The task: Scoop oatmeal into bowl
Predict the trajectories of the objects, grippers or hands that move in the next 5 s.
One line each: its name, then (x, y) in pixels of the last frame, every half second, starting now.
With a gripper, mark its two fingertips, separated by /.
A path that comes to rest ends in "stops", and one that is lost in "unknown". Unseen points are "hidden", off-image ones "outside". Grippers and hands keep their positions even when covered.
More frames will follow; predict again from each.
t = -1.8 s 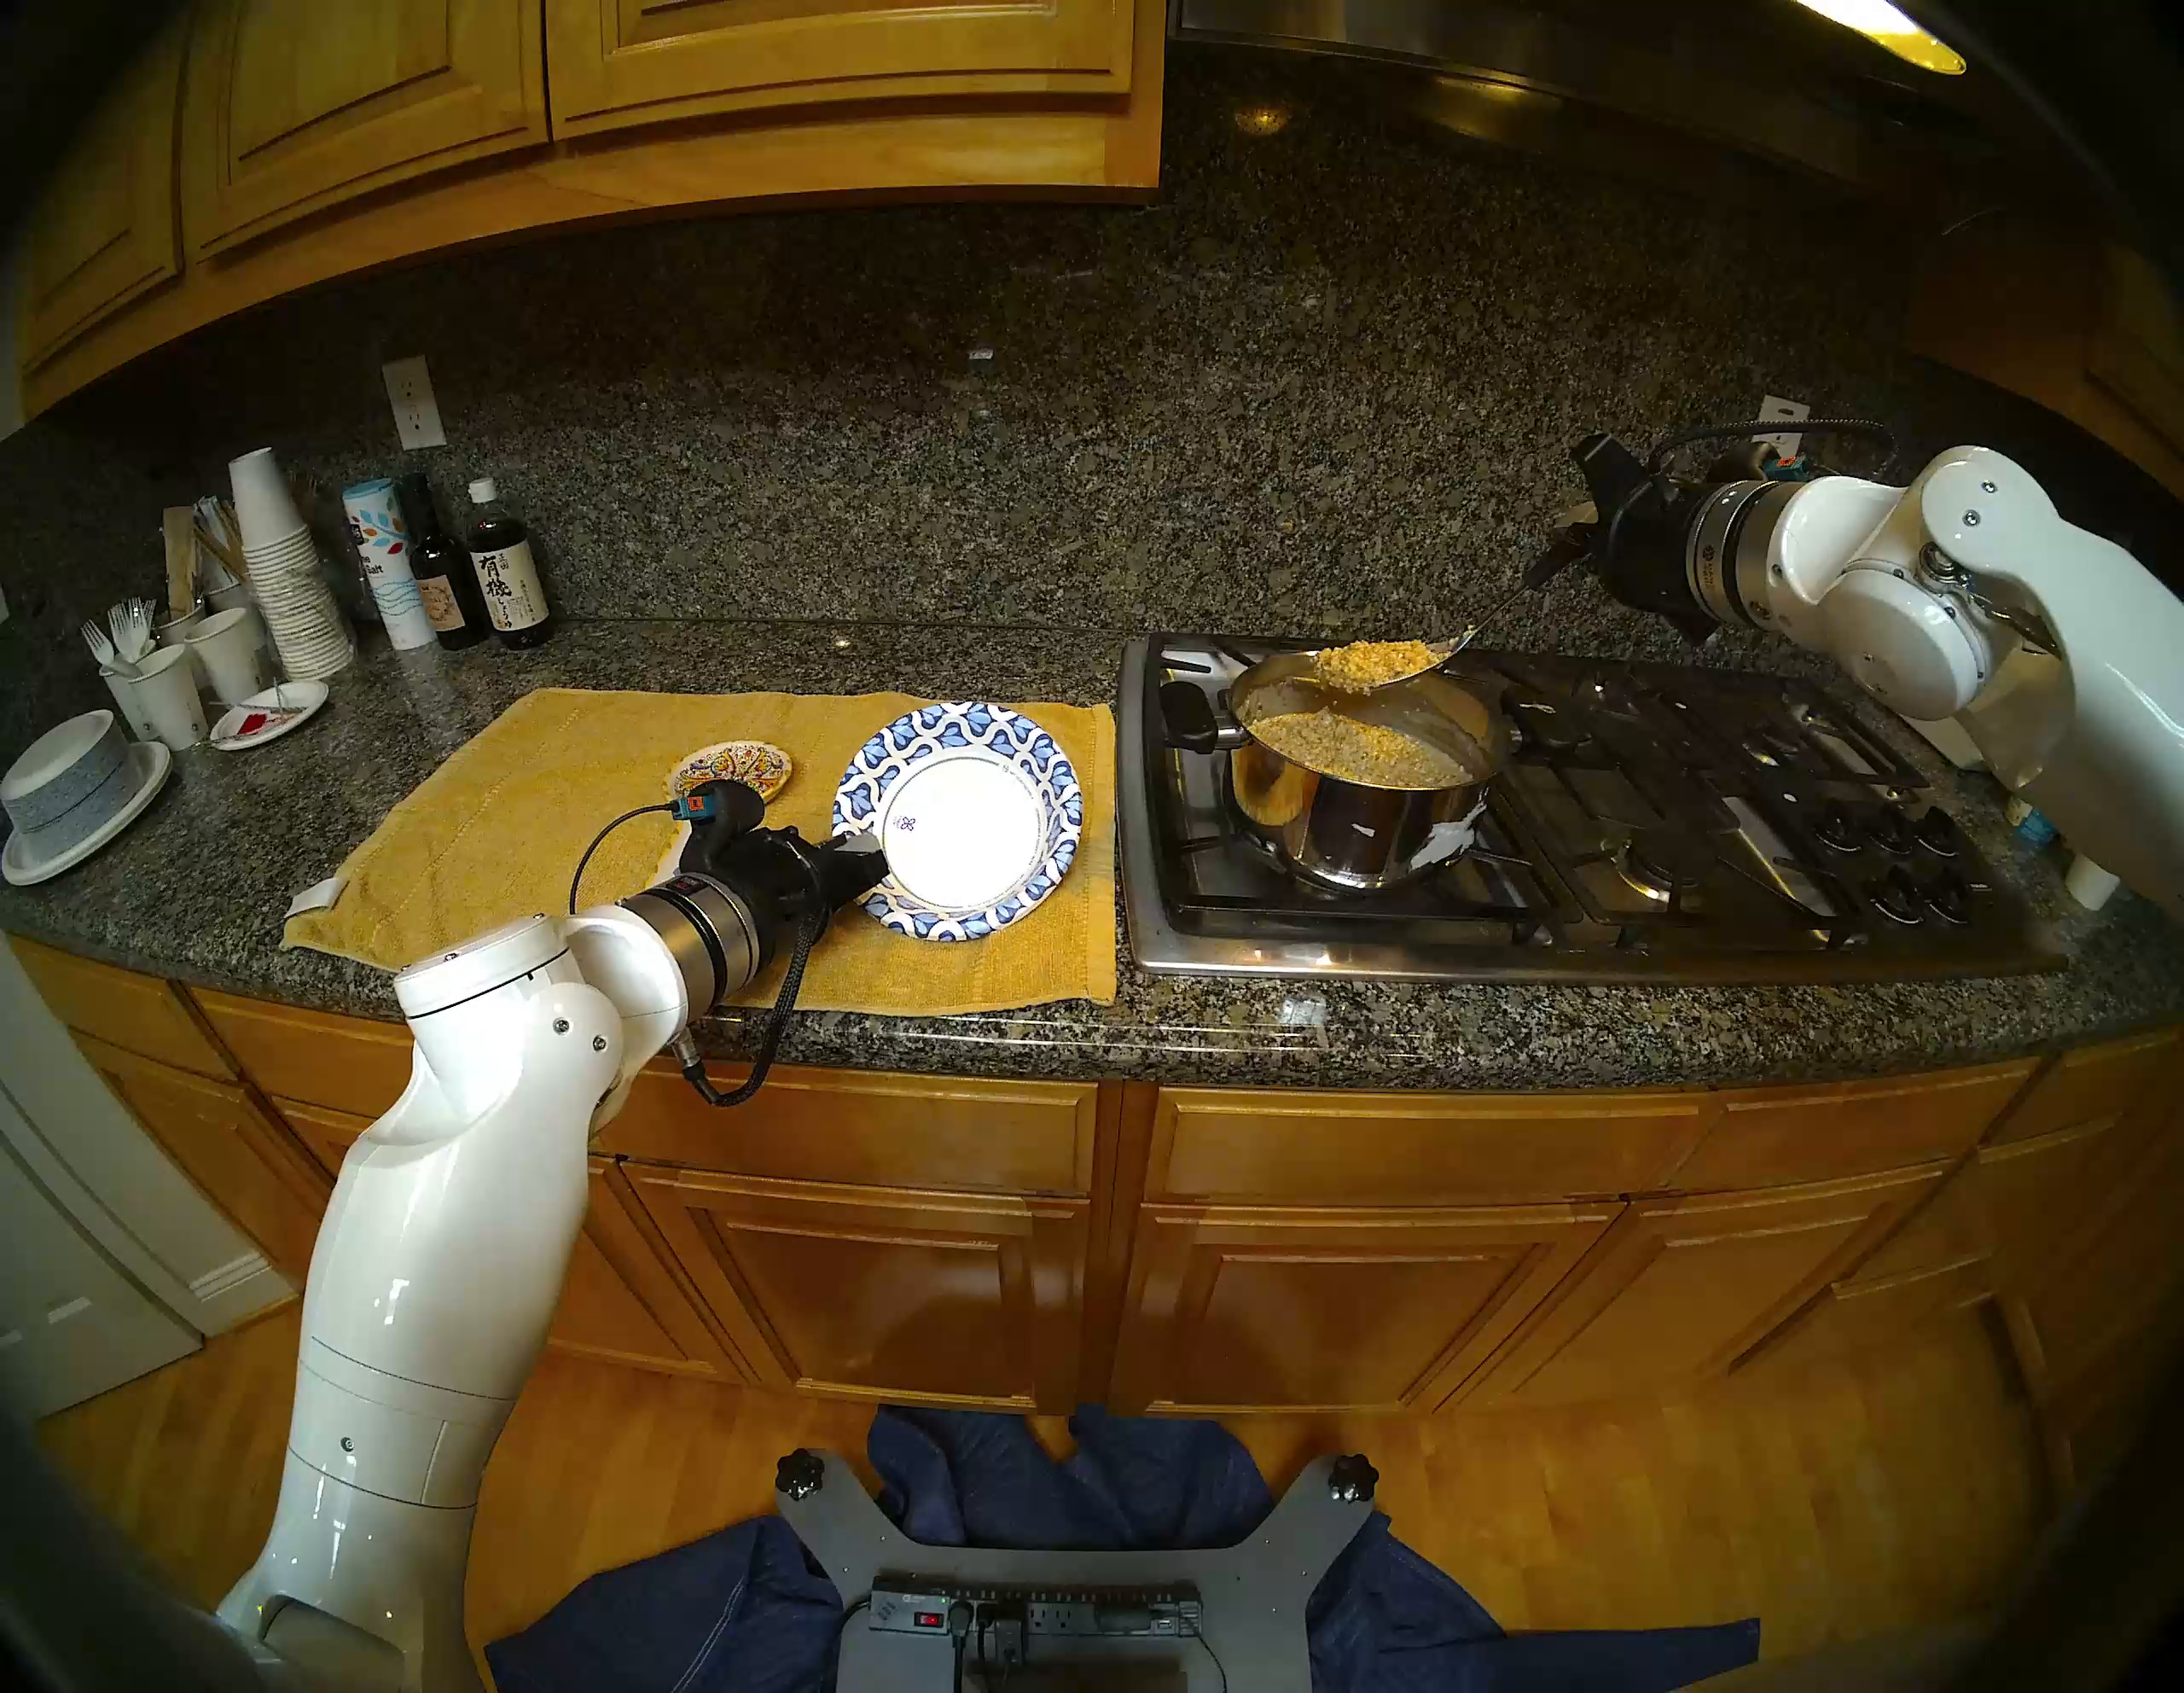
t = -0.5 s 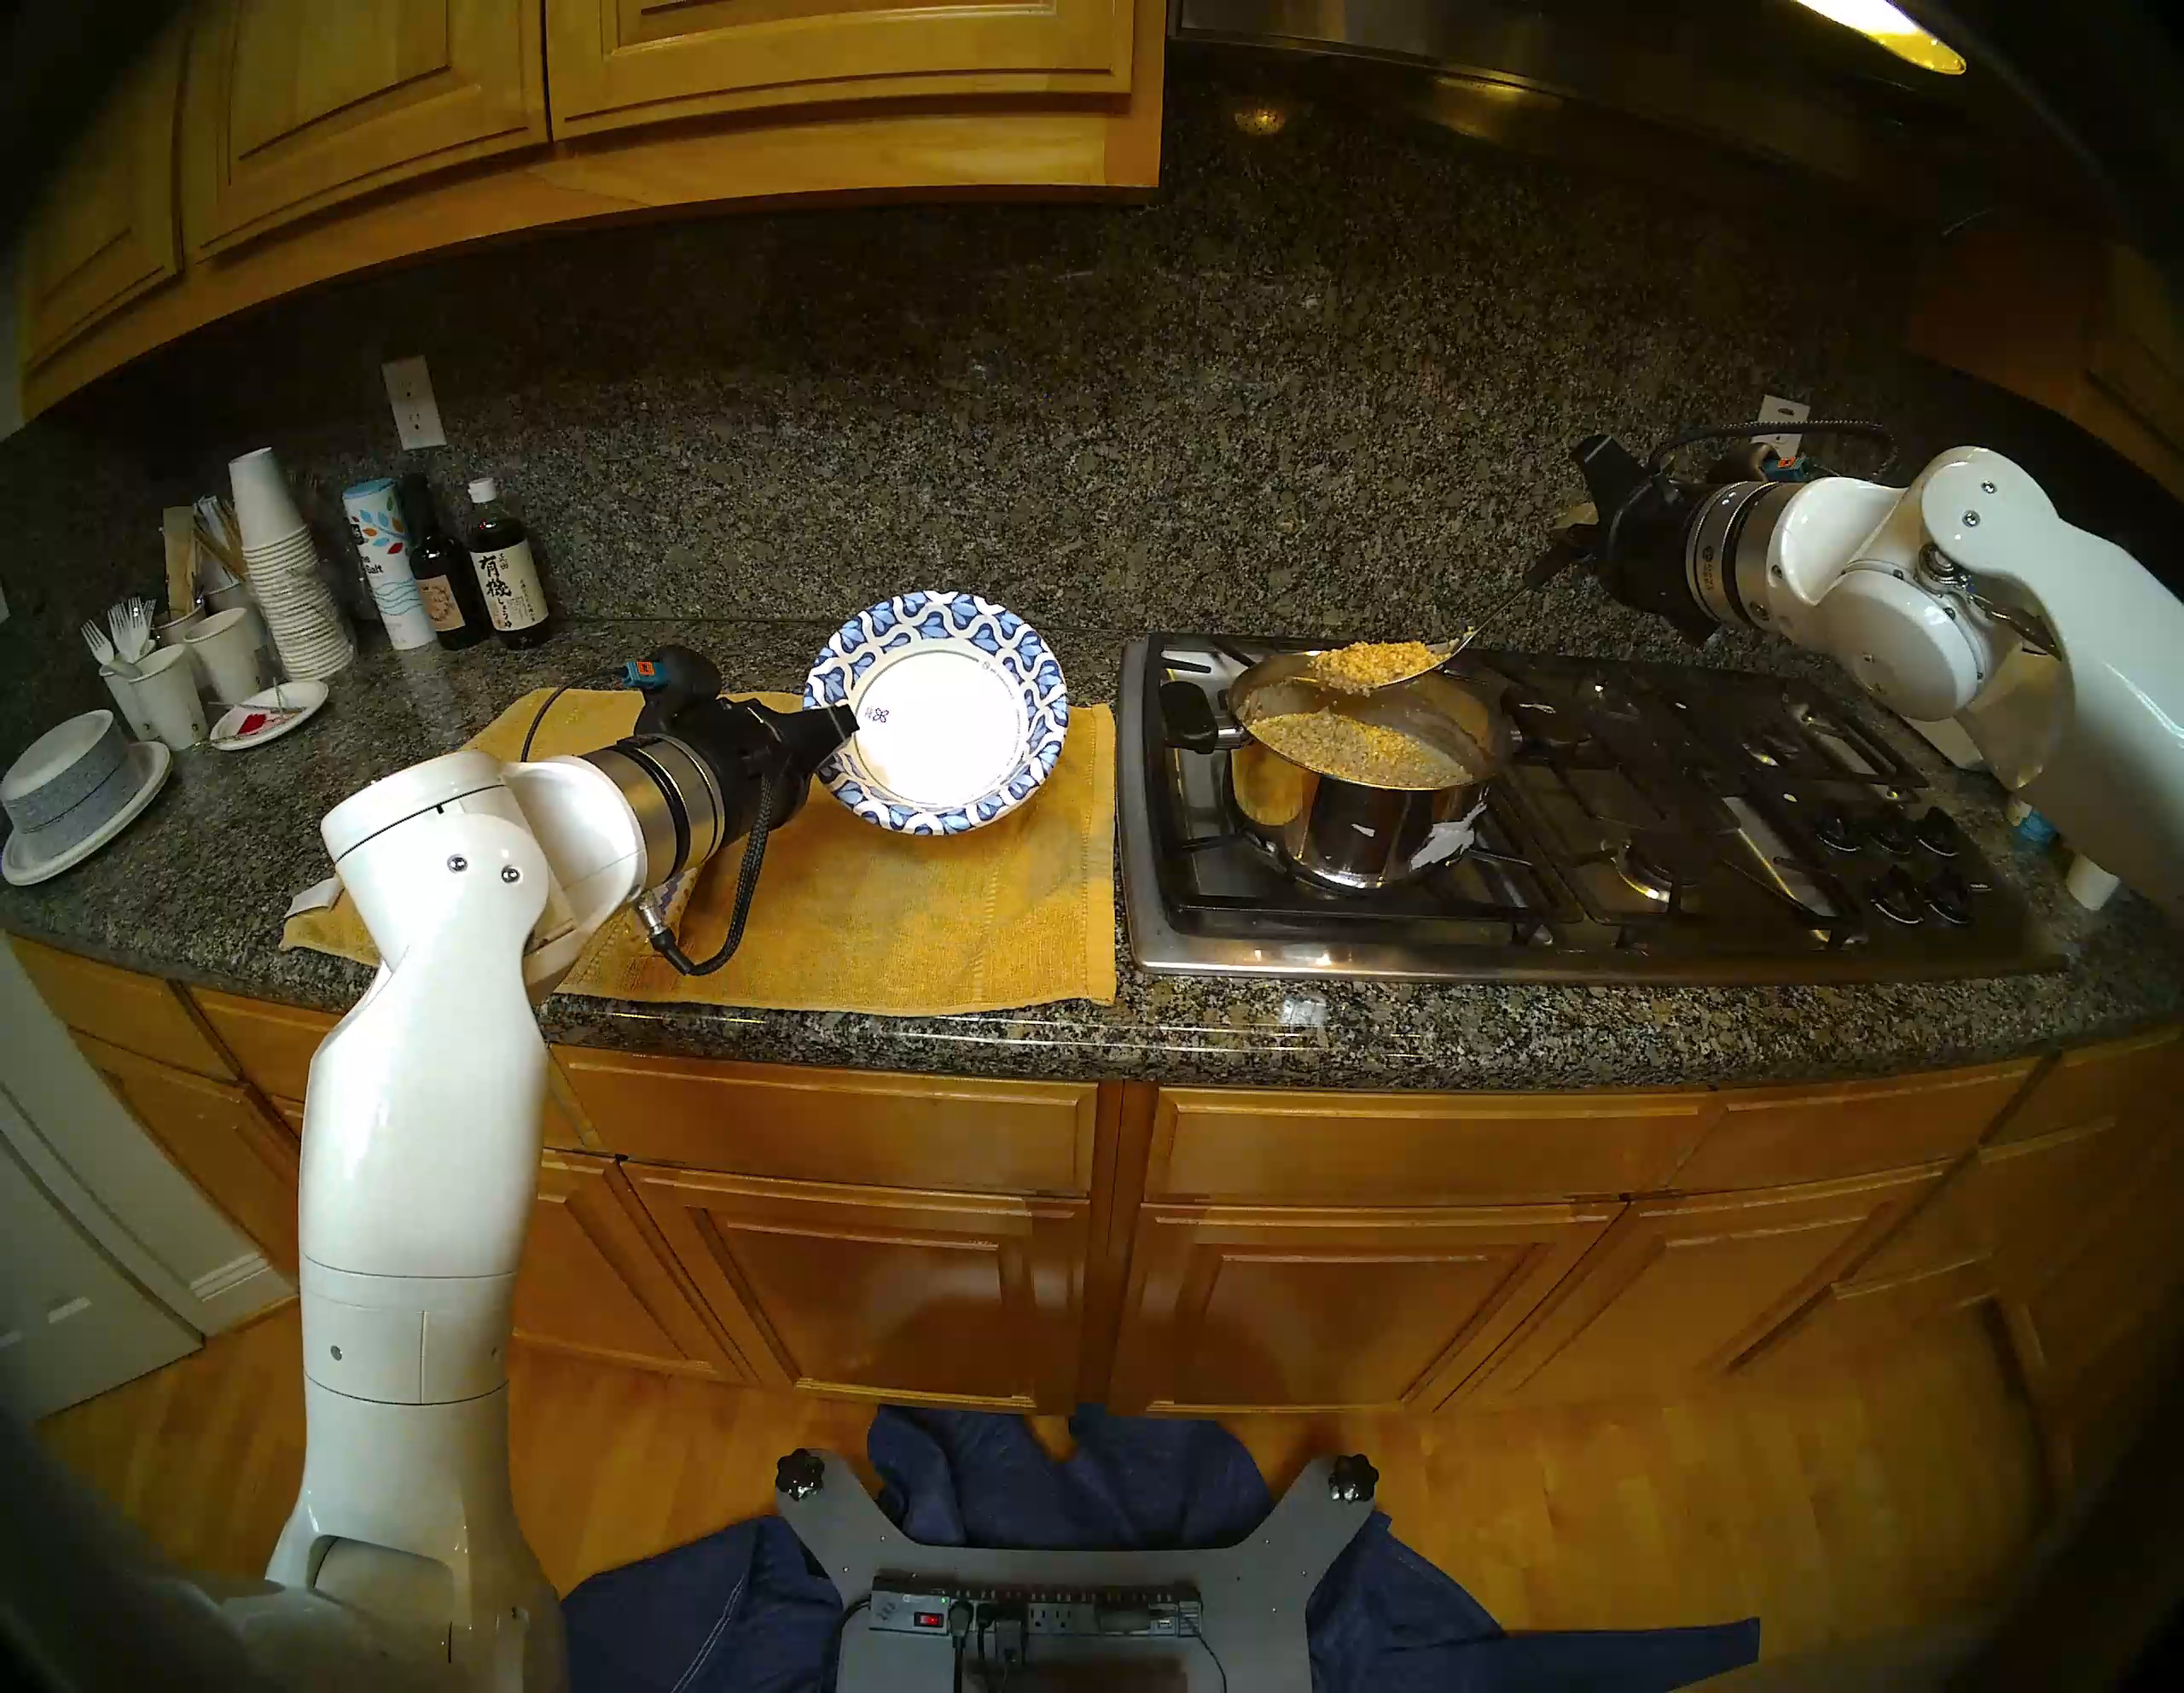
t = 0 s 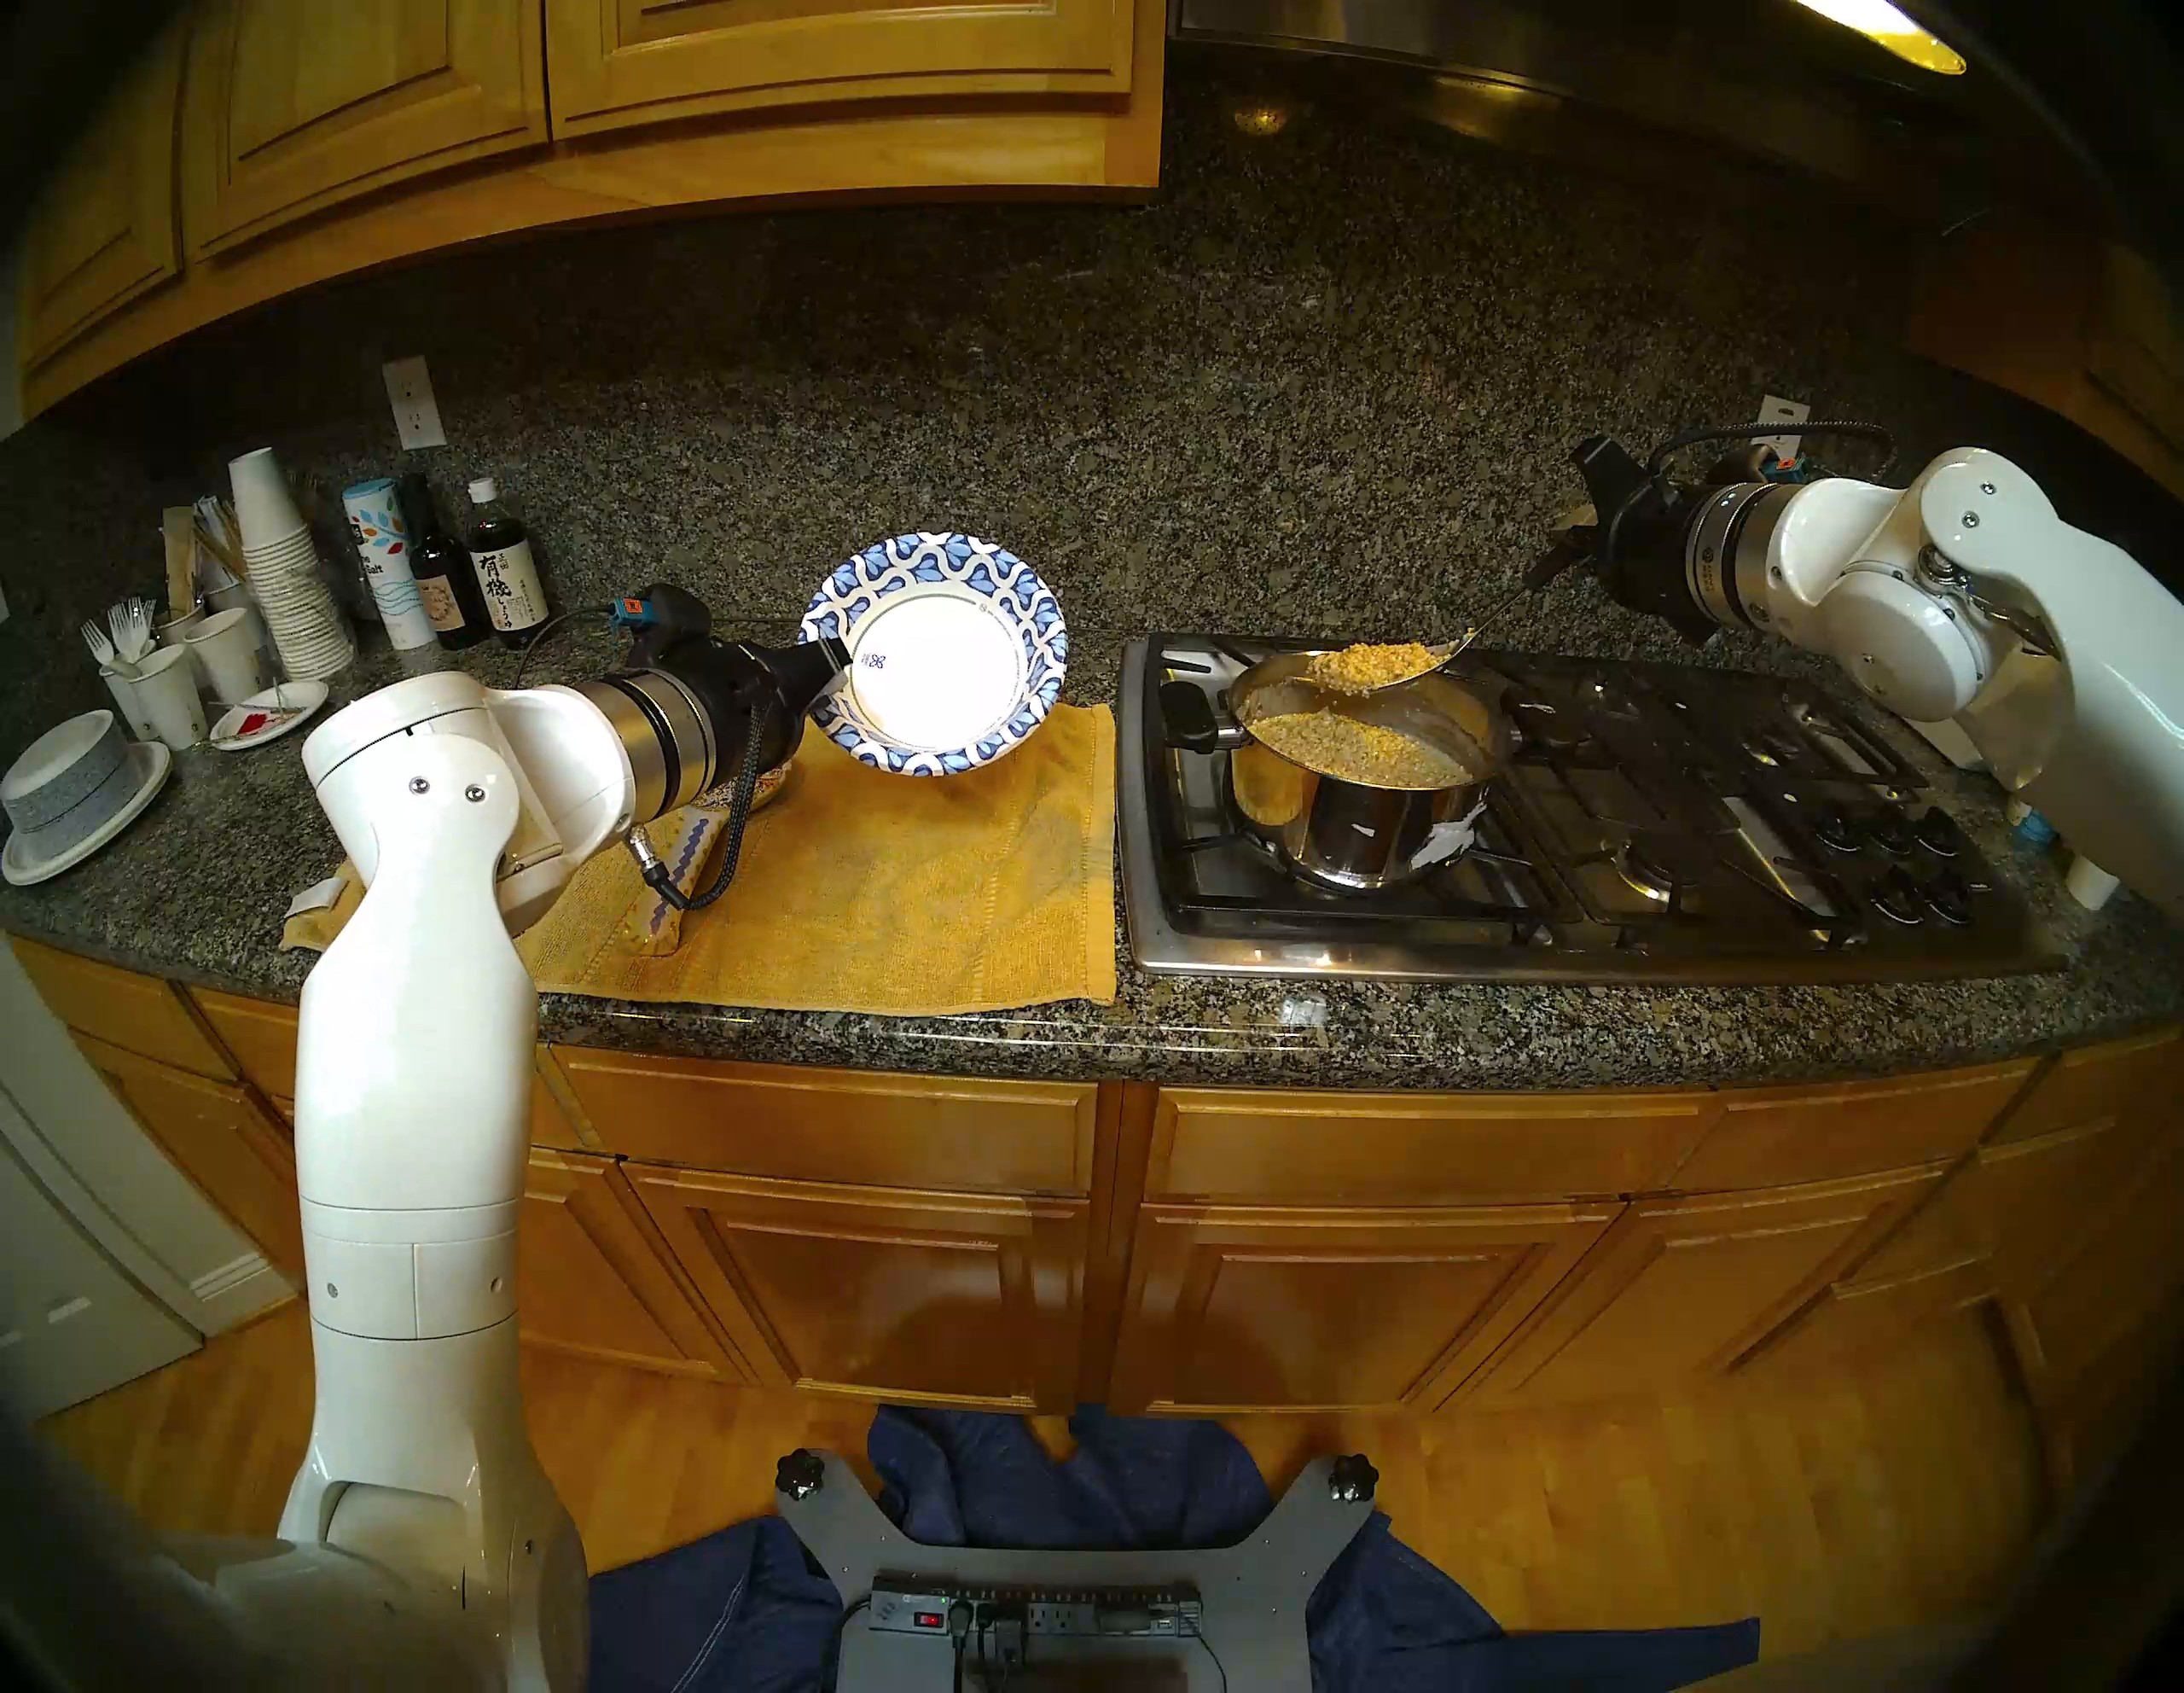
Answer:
blue-patterned paper bowl: (932, 652) (925, 591) (928, 560) (1006, 560) (1071, 572) (1126, 593) (1132, 639) (1141, 649) (1149, 654) (1146, 662) (1141, 670)
robot's left gripper: (804, 681)/(808, 679) (797, 622)/(800, 620) (804, 593)/(807, 591) (884, 578)/(887, 575) (962, 592)/(964, 589) (994, 622)/(997, 620) (1008, 675)/(1010, 673) (1018, 679)/(1021, 676) (1026, 682)/(1029, 679) (1027, 691)/(1030, 688) (1024, 702)/(1027, 699)

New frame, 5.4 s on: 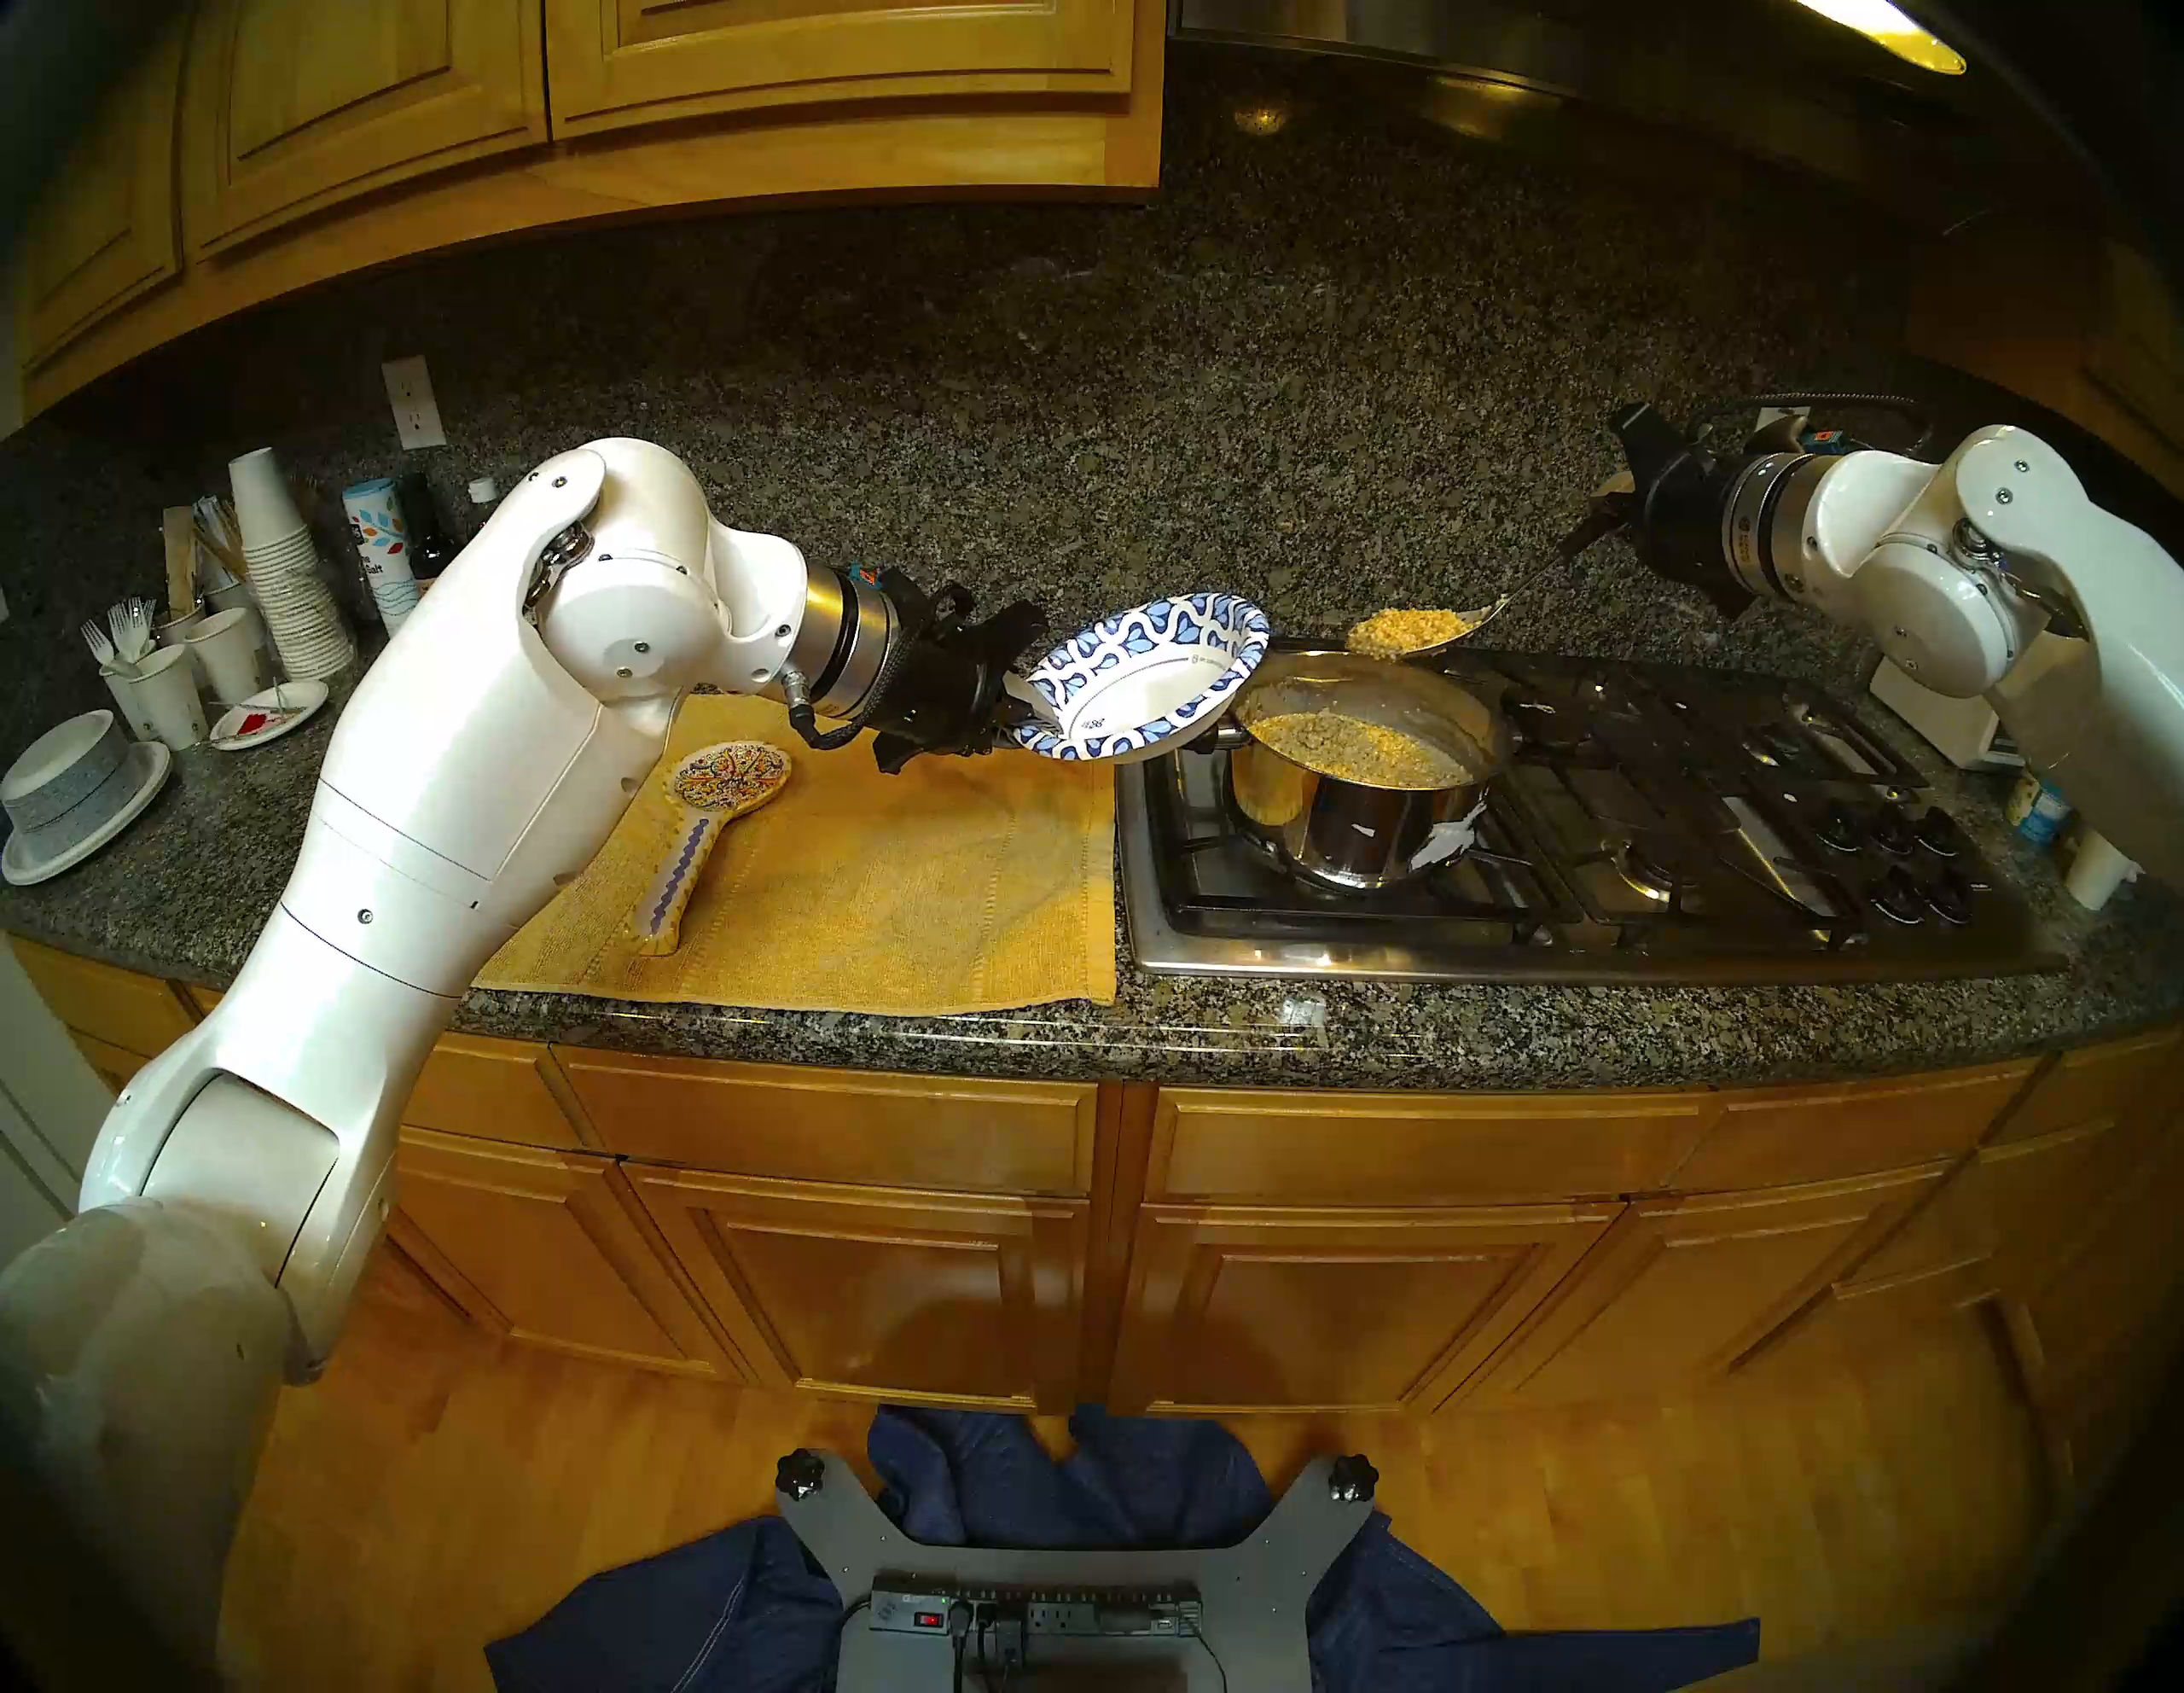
blue-patterned paper bowl: (1136, 676) (1126, 687) (1117, 699) (1106, 708) (1096, 713) stops
metal serving spoon with black handle: (1491, 601) (1460, 559) (1429, 518) (1389, 488) (1325, 491) (1235, 534) (1196, 578) (1201, 591) (1184, 570) (1194, 546) (1185, 536)
robot's left gripper: (1020, 713)/(1023, 710) (1012, 727)/(1016, 724) (1005, 743)/(1009, 740) (996, 755)/(999, 752) (984, 763)/(988, 760) stops
robot's right gripper: (1635, 506)/(1633, 503) (1648, 438)/(1646, 434) (1600, 401)/(1597, 397) (1548, 372)/(1546, 367) (1489, 357)/(1487, 353) (1376, 380)/(1373, 376) (1318, 434)/(1315, 431) (1342, 439)/(1339, 436) (1295, 411)/(1291, 409) (1264, 424)/(1259, 424) (1234, 420)/(1229, 421)

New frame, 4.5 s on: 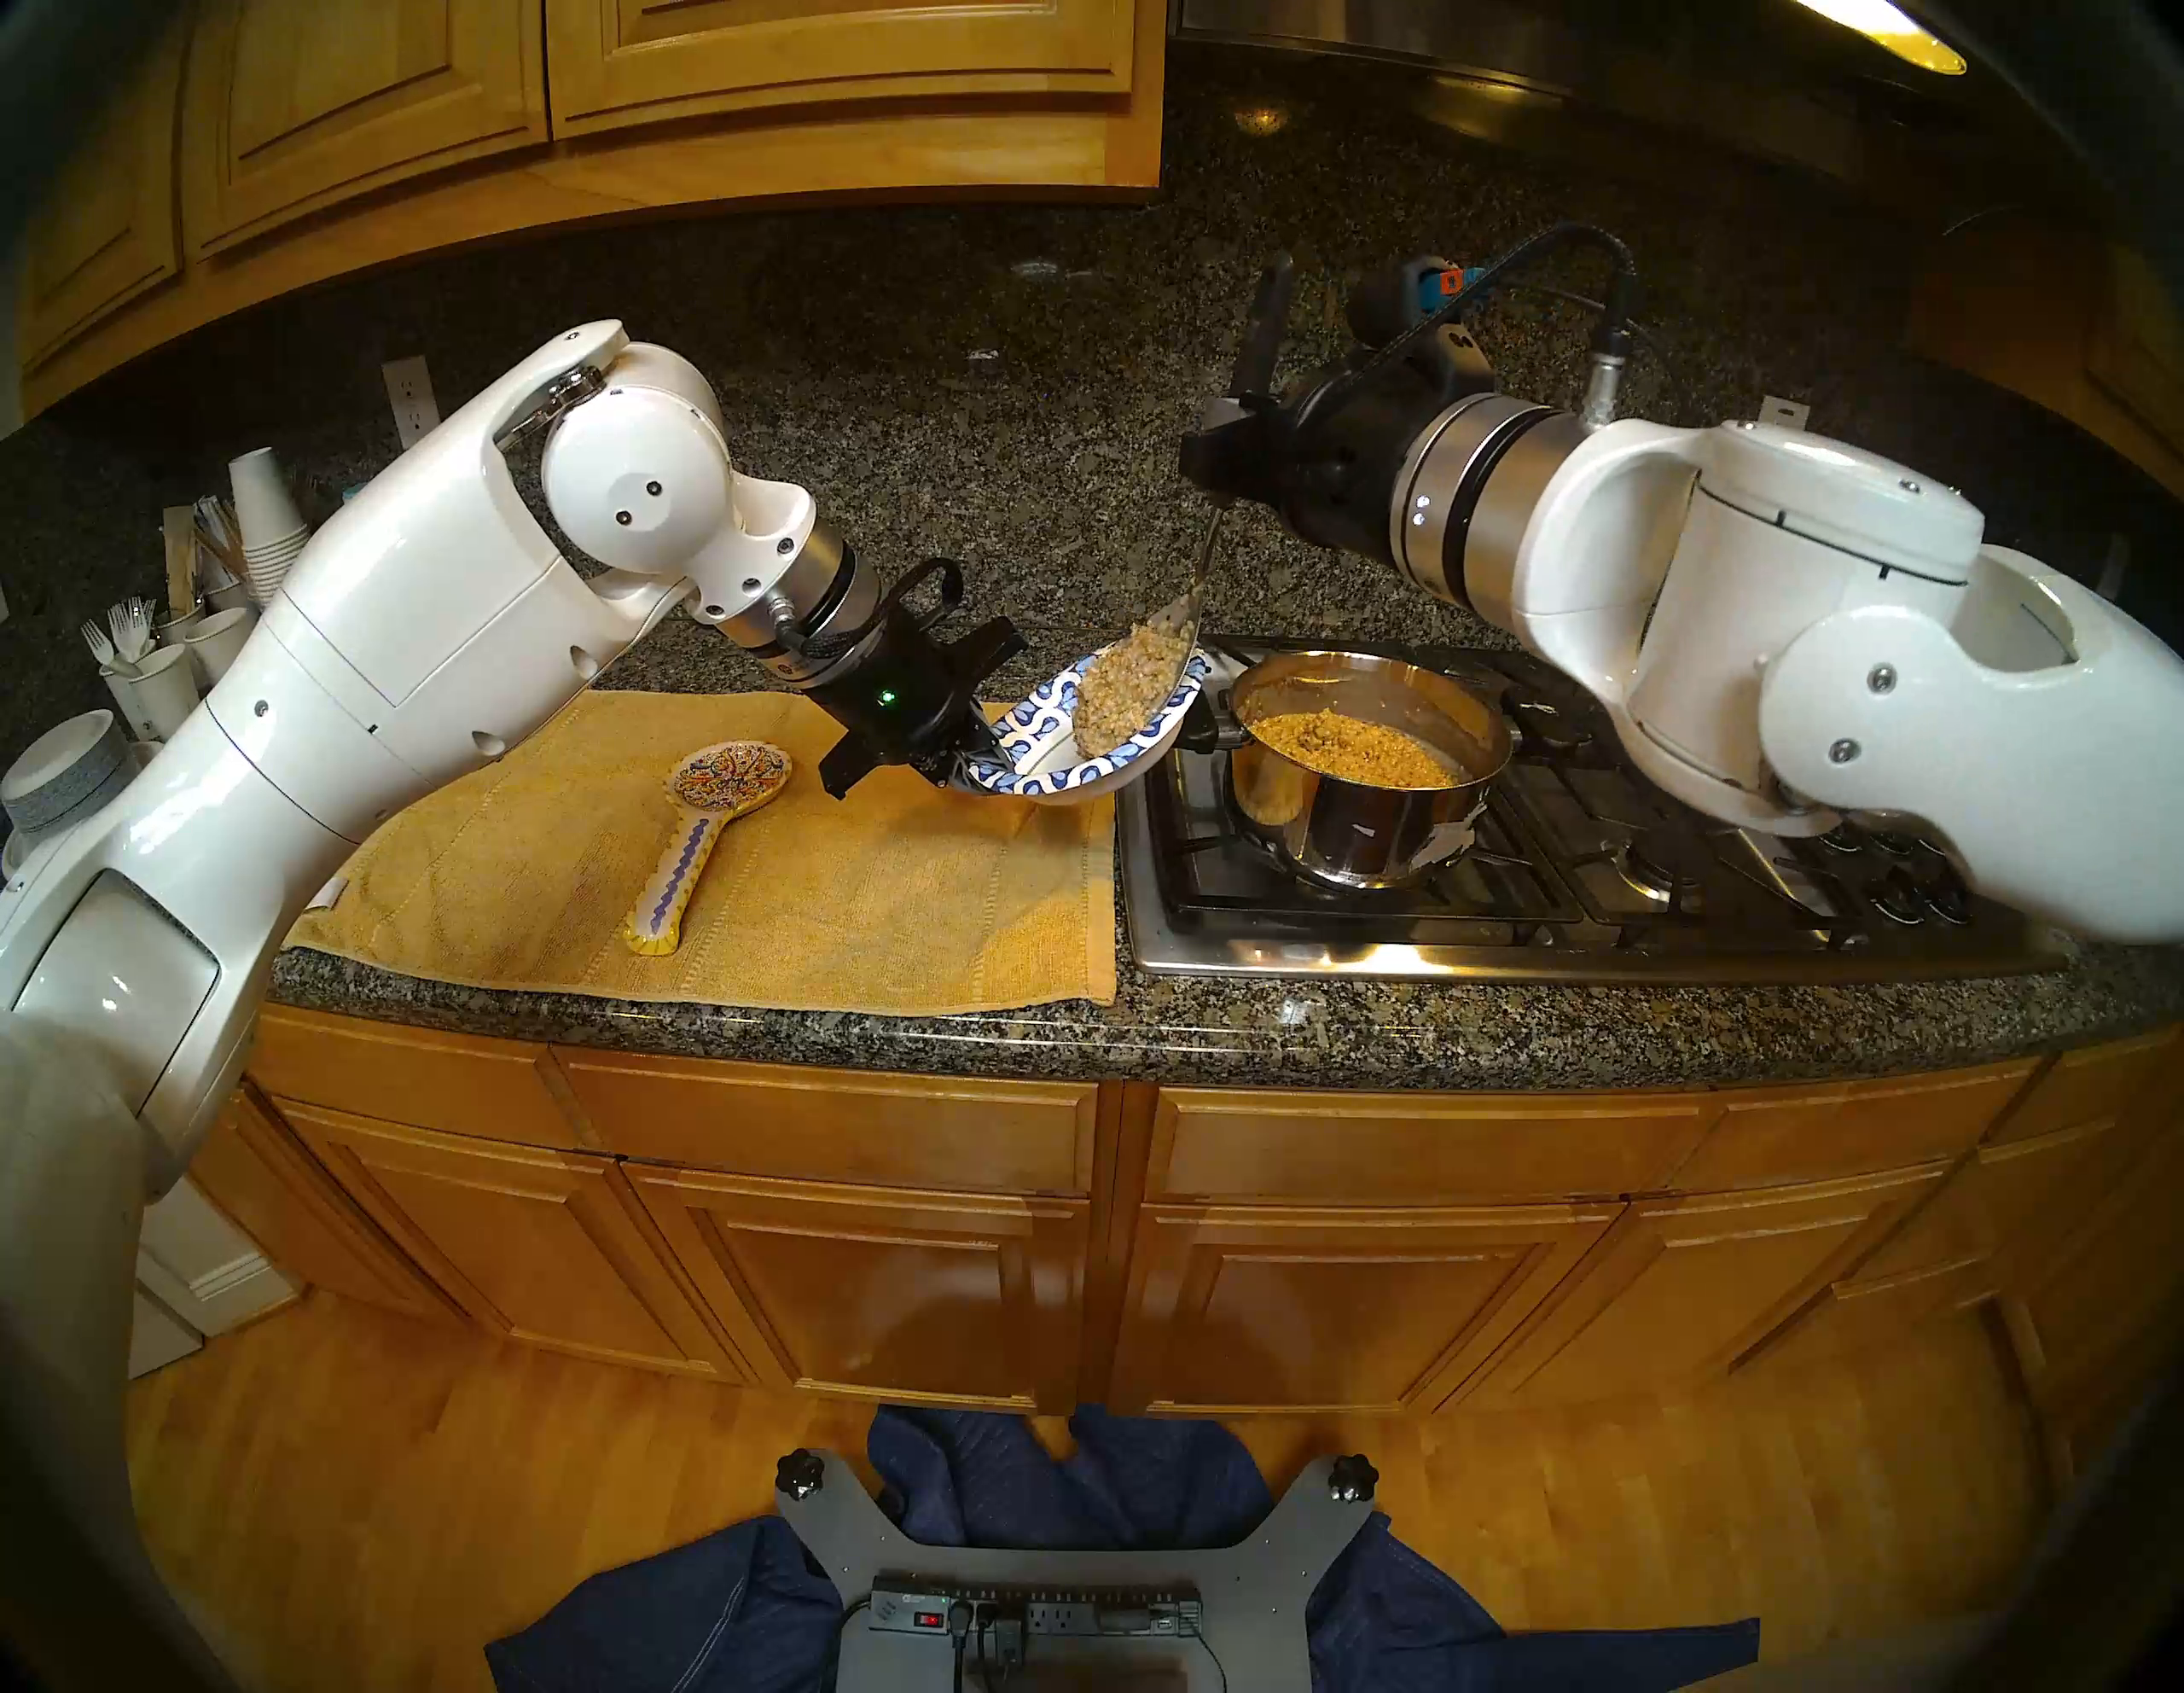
metal serving spoon with black handle: (1194, 546) (1185, 536) (1170, 526) (1151, 522) (1130, 527) (1112, 540) (1132, 536) (1168, 551) (1192, 565) (1210, 538) (1235, 503)
robot's right gripper: (1264, 424)/(1259, 424) (1234, 420)/(1229, 421) (1195, 416)/(1190, 417) (1179, 406)/(1173, 409) (1140, 428)/(1135, 432) (1114, 448)/(1110, 452) (1129, 450)/(1124, 453) (1214, 455)/(1209, 457) (1246, 471)/(1241, 473) (1262, 462)/(1258, 463) (1314, 393)/(1309, 393)

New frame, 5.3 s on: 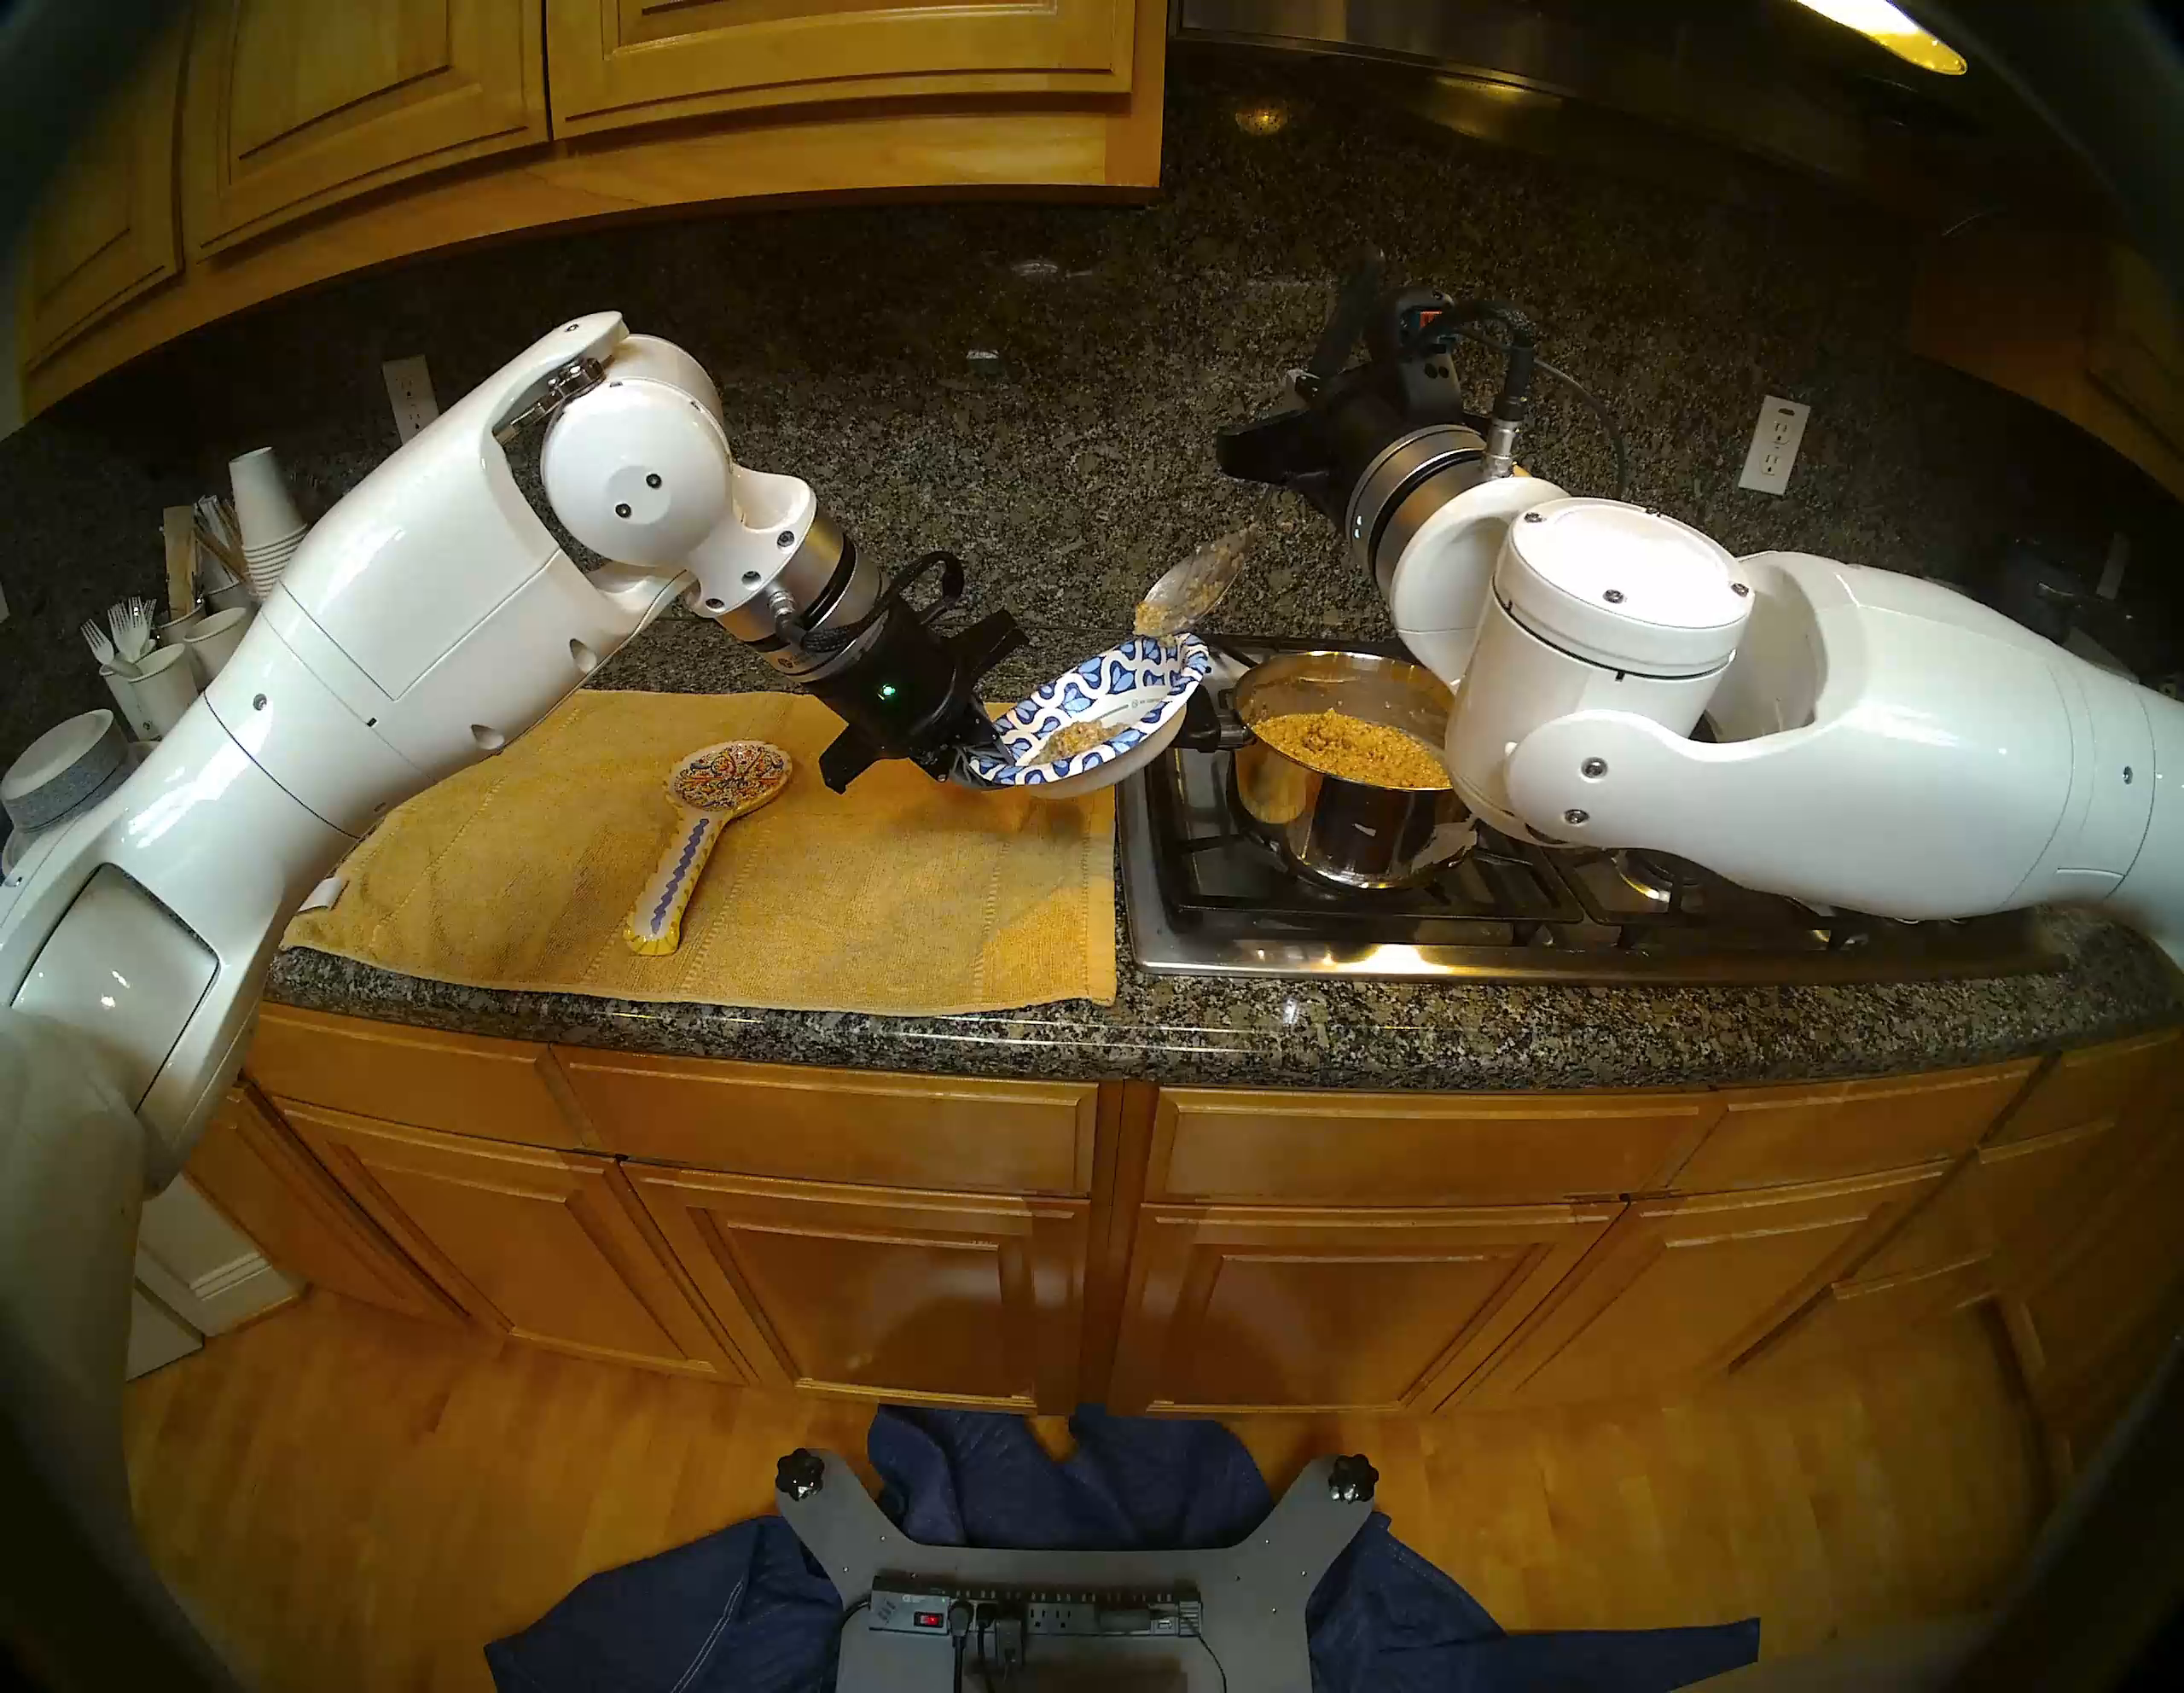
blue-patterned paper bowl: (1082, 713) (1082, 714) (1082, 717) (1082, 718) (1079, 690) (1063, 655) (1012, 678) (994, 673) (996, 676) (983, 690) (966, 690)
metal serving spoon with black handle: (1252, 488) (1279, 481) (1344, 491) (1403, 494) (1418, 504) (1417, 514) (1409, 528) (1427, 557) (1464, 577) (1450, 618) (1438, 645)
robot's left gripper: (977, 750)/(981, 747) (977, 750)/(981, 747) (977, 753)/(981, 750) (977, 754)/(981, 751) (960, 721)/(964, 718) (932, 632)/(936, 630) (878, 659)/(881, 657) (867, 648)/(871, 646) (869, 647)/(873, 645) (859, 657)/(863, 656) (842, 658)/(846, 657)
robot's right gripper: (1331, 394)/(1326, 394) (1350, 395)/(1345, 395) (1405, 394)/(1400, 394) (1464, 403)/(1460, 403) (1481, 419)/(1477, 419) (1474, 427)/(1470, 427) (1462, 432)/(1459, 431) (1470, 474)/(1466, 474) (1486, 490)/(1482, 491) (1446, 516)/(1442, 518) (1427, 555)/(1424, 557)

